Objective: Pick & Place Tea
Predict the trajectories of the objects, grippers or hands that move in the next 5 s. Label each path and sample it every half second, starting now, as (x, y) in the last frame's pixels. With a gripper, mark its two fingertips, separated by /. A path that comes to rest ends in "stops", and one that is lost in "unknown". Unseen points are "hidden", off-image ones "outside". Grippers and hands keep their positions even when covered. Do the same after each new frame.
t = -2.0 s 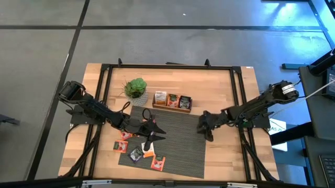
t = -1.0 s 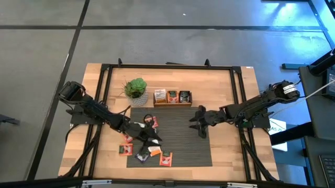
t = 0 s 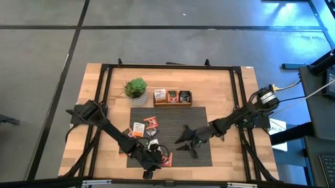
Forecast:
orange tea packet: (166, 159) (166, 159) (166, 158) (166, 158) (169, 149) (172, 139) (174, 119) (175, 99) (174, 98) stops
robot's left gripper: (162, 164)/(161, 168) (161, 163)/(161, 168) (162, 161)/(162, 166) (162, 161)/(162, 166) (163, 161)/(162, 165) (162, 162)/(161, 167) (164, 160)/(163, 165) (165, 157)/(164, 161) stops
robot's right gripper: (176, 149)/(175, 144) (171, 155)/(172, 150) (171, 155)/(173, 150) (171, 155)/(173, 150) (172, 154)/(172, 152) (172, 152)/(172, 152) (181, 110)/(181, 110) (178, 97)/(178, 97) (177, 100)/(177, 100) (178, 99)/(178, 99) (178, 95)/(178, 95)

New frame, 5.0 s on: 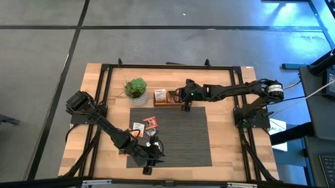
white and orange tea packet: (153, 147) (153, 147) (153, 147) (153, 147) (153, 147) (153, 148) (153, 148) (153, 148) (154, 148) (155, 149) (160, 129)
robot's left gripper: (165, 156)/(164, 161) (165, 156)/(164, 161) (165, 156)/(164, 161) (160, 155)/(159, 160) (153, 155)/(153, 159) (152, 155)/(153, 159) (152, 155)/(153, 159) (152, 155)/(153, 159) (153, 155)/(153, 159) (152, 156)/(152, 160) (154, 158)/(154, 163)
robot's right gripper: (178, 95)/(178, 95) (177, 99)/(177, 98) (177, 99)/(177, 98) (175, 99)/(177, 94) (165, 127)/(165, 121) (160, 139)/(161, 135) (156, 145)/(157, 141) (155, 145)/(157, 141) (155, 145)/(156, 143) (155, 145)/(155, 145) (161, 128)/(161, 127)

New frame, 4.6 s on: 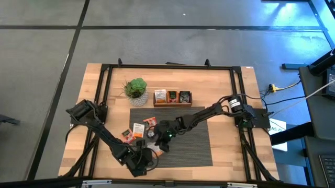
white and orange tea packet: (155, 149) (162, 125) (164, 106) (161, 96) stops
robot's left gripper: (151, 156)/(151, 161) (154, 159)/(154, 164) (152, 159)/(152, 164) (156, 154)/(157, 159) (156, 154)/(157, 159) (156, 154)/(157, 159) (154, 157)/(154, 162) (147, 160)/(148, 165) (137, 161)/(138, 166) (137, 160)/(138, 164) (137, 159)/(139, 163)
robot's right gripper: (155, 145)/(155, 145) (164, 122)/(164, 121) (167, 100)/(167, 100) (163, 93)/(163, 93) (161, 95)/(162, 95) (162, 95)/(162, 94) (160, 98)/(161, 94) (161, 131)/(160, 127) (159, 146)/(158, 142) (150, 148)/(150, 144) (147, 160)/(147, 157)

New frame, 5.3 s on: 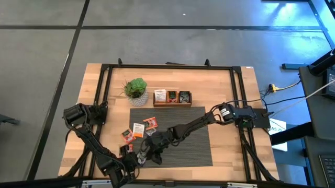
grey ribbed placemat: (169, 137) (169, 137) (169, 137) (169, 137) (169, 137) (169, 137) (172, 145) (174, 147) stops
dark purple tea packet: (141, 157) (142, 158) (142, 158) (142, 158) (142, 158) (143, 157) (143, 158) (144, 158) (146, 154) (155, 137) hidden
orange tea packet: (151, 123) (151, 123) (151, 123) (151, 123) (151, 123) (151, 123) (155, 127) stops
dark purple tea packet: (152, 132) (152, 132) (152, 132) (152, 132) (152, 132) (152, 132) (154, 136) hidden hidden (157, 138) (157, 138)
robot's left gripper: (138, 159)/(139, 163) (138, 159)/(139, 163) (139, 159)/(140, 163) (138, 161)/(139, 166) (139, 161)/(140, 165) (139, 161)/(140, 165) (140, 159)/(141, 164) (141, 159)/(142, 163) (140, 160)/(141, 164) (141, 158)/(143, 162) (145, 155)/(147, 160)
robot's right gripper: (146, 160)/(146, 157) (147, 162)/(146, 157) (147, 157)/(147, 147) (148, 159)/(148, 149) (148, 159)/(149, 150) (147, 160)/(150, 152) (148, 165)/(150, 157) (149, 159)/(150, 156) (150, 156)/(150, 156) (171, 129)/(171, 129) (187, 97)/(187, 97)

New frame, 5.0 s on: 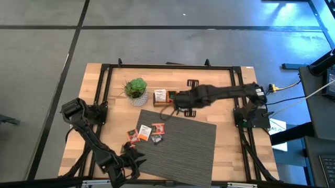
grey ribbed placemat: (174, 147) (174, 147) (174, 147) (174, 147) (174, 147) (174, 147) (173, 143) (172, 141) stops
robot's left gripper: (145, 155)/(147, 160) (146, 155)/(147, 159) (147, 154)/(148, 158) (147, 153)/(149, 157) (147, 153)/(149, 157) (147, 153)/(149, 157) (149, 152)/(150, 155) (148, 148)/(150, 152) (148, 150)/(150, 154) (150, 134)/(152, 138) (144, 129)/(147, 131)
robot's right gripper: (187, 97)/(187, 97) (187, 95)/(187, 95) (190, 97)/(190, 97) (188, 97)/(188, 96) (185, 110)/(185, 106) (198, 145)/(198, 139) (198, 133)/(200, 128) (196, 128)/(197, 123) (195, 126)/(196, 121) (171, 128)/(171, 123) (164, 126)/(163, 121)

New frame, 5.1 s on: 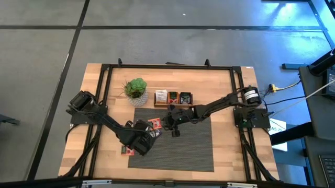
orange tea packet: (154, 124) (154, 124) (154, 124) (154, 124) (154, 123) (154, 123) (156, 125) (158, 128) (161, 132) (162, 136) (161, 140)
robot's left gripper: (144, 129)/(147, 131) (150, 130)/(154, 132) (148, 128)/(151, 130) (148, 127)/(151, 128) (148, 127)/(151, 128) (151, 123)/(154, 124) (151, 124)/(154, 124) (152, 124)/(153, 124) (155, 127)/(155, 127) (158, 137)/(158, 137) (159, 140)/(159, 140)
robot's right gripper: (162, 126)/(162, 121) (160, 127)/(159, 121) (160, 127)/(159, 123) (160, 123)/(159, 119) (161, 123)/(160, 120) (161, 123)/(161, 120) (161, 123)/(161, 120) (161, 123)/(160, 120) (167, 121)/(166, 116) (170, 135)/(168, 129) (162, 137)/(161, 131)

